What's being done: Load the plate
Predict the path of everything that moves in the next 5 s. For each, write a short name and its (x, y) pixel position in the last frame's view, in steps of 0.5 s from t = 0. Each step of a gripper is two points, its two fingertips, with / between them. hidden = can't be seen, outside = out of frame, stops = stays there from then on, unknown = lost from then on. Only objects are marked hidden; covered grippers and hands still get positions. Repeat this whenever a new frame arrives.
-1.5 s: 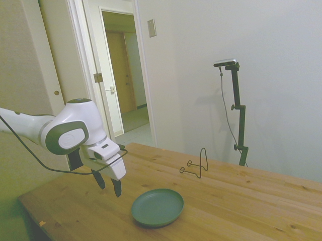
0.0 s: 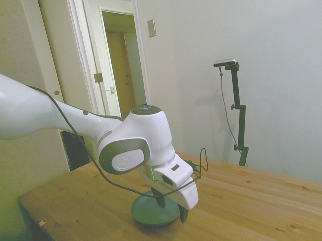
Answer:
teal round plate: (157, 208) (157, 208) (157, 208) (157, 208) (157, 208) (157, 208) (157, 208) (156, 204) (158, 193) (161, 181) (169, 168)
gripper: (184, 220)/(165, 207) (191, 227)/(172, 212) (194, 234)/(175, 218) (196, 222)/(178, 208) (185, 220)/(169, 204) (182, 220)/(167, 203) (176, 219)/(169, 210) (173, 216)/(172, 214) (173, 207)/(173, 207) (171, 185)/(171, 185) (187, 160)/(187, 160)

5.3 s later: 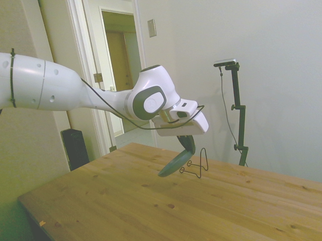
teal round plate: (177, 161) (182, 149) (188, 144) (193, 143) (194, 142) (193, 141) (194, 141) (194, 141) (194, 143) (195, 146) (195, 149)
gripper: (192, 151)/(192, 151) (195, 135)/(195, 135) (202, 129)/(202, 129) (203, 124)/(203, 124) (203, 123)/(203, 123) (200, 123)/(200, 123) (199, 121)/(199, 121) (198, 121)/(198, 121) (199, 122)/(199, 122) (199, 125)/(199, 125) (199, 127)/(199, 127)

